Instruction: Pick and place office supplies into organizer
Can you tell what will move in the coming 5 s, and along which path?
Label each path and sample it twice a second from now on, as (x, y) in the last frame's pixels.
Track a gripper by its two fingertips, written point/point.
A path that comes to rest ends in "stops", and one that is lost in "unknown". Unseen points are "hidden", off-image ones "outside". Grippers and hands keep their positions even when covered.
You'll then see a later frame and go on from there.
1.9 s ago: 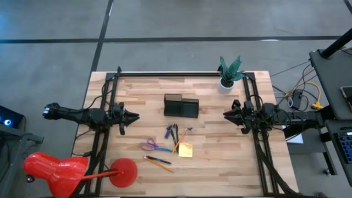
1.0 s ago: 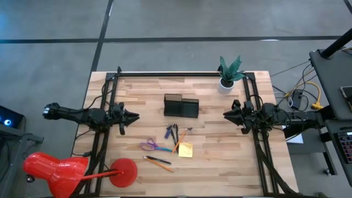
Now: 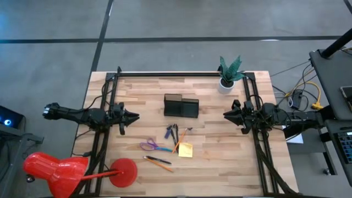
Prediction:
robot's left gripper: (139, 115)/(139, 117) (139, 115)/(139, 117) (139, 115)/(139, 117) (138, 115)/(139, 116) (135, 109)/(134, 109) (135, 108)/(135, 109) (138, 111)/(137, 111) stops
robot's right gripper: (224, 116)/(223, 115) (224, 116)/(223, 115) (225, 104)/(224, 103) (230, 91)/(230, 91) (217, 102)/(217, 102) (208, 131)/(209, 128) (197, 133)/(199, 126) (190, 132)/(191, 127) (182, 123)/(182, 122) (172, 112)/(172, 112) (172, 112)/(173, 108)

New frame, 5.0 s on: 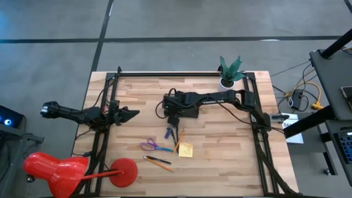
robot's right gripper: (172, 112)/(173, 108) (178, 125)/(175, 119) (177, 131)/(173, 125) (175, 130)/(171, 126) (175, 126)/(172, 123) (174, 126)/(174, 125) (172, 111)/(172, 111) (174, 112)/(175, 108) (166, 127)/(164, 121) (167, 130)/(165, 124) (168, 128)/(167, 126)

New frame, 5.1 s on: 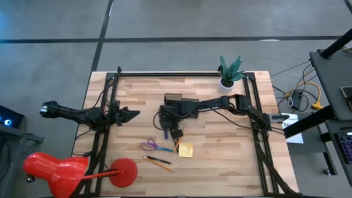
robot's right gripper: (167, 127)/(166, 126) (165, 125)/(164, 123) (163, 127)/(161, 121) (165, 127)/(164, 123) (164, 125)/(164, 124) (162, 119)/(162, 119) (163, 125)/(161, 119) (164, 127)/(162, 122) (164, 125)/(164, 125) (162, 124)/(162, 122) (160, 122)/(159, 117)

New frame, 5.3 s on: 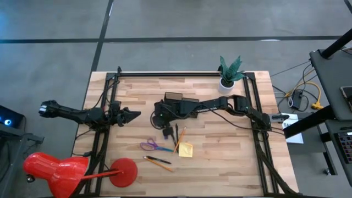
robot's right gripper: (156, 124)/(155, 119) (158, 123)/(157, 118) (163, 123)/(163, 120) (162, 115)/(162, 115) (168, 109)/(168, 109) (174, 108)/(175, 106) (171, 130)/(169, 125) (169, 134)/(166, 129) (165, 138)/(161, 134) (166, 137)/(163, 133) (165, 133)/(164, 129)

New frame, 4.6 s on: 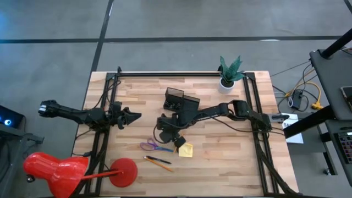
robot's right gripper: (167, 138)/(164, 134) (163, 133)/(162, 129) (159, 135)/(161, 130) (167, 128)/(168, 124) (172, 130)/(174, 125) (176, 121)/(179, 117) (175, 128)/(173, 124) (171, 124)/(175, 123) (179, 127)/(182, 127) (174, 127)/(178, 126) (172, 129)/(178, 128)

